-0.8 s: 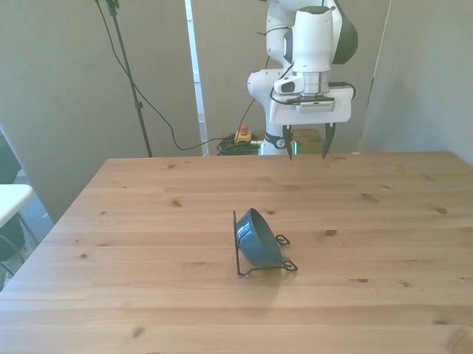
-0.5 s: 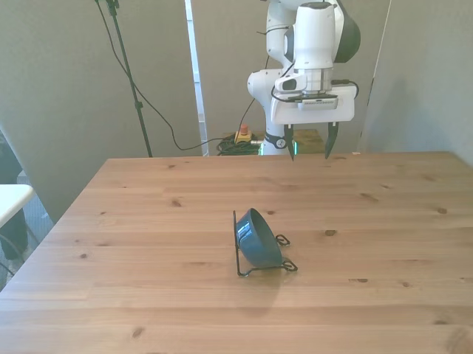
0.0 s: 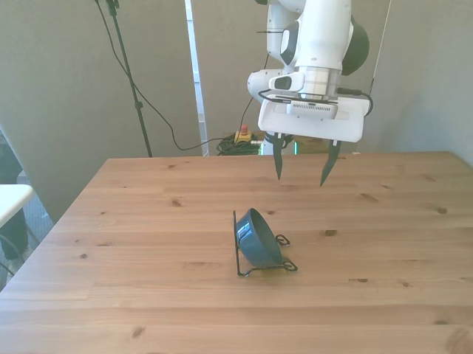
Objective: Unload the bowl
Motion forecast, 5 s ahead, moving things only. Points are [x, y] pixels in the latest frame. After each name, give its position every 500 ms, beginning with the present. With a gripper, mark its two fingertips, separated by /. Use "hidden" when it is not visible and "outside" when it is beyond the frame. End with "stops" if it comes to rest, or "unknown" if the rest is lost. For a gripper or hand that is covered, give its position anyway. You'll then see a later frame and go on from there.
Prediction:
blue bowl: [259, 239] [259, 239] [259, 239] [259, 239] [259, 239] [259, 238] [260, 238] [271, 226] [291, 214] [312, 208] [333, 201]
gripper: [283, 175]/[321, 180] [254, 193]/[291, 209] [243, 201]/[277, 219] [231, 206]/[262, 226] [221, 205]/[250, 226] [230, 211]/[248, 223] [240, 217]/[243, 218] [246, 212]/[246, 212] [306, 185]/[306, 185] [327, 189]/[327, 189] [309, 203]/[309, 203]

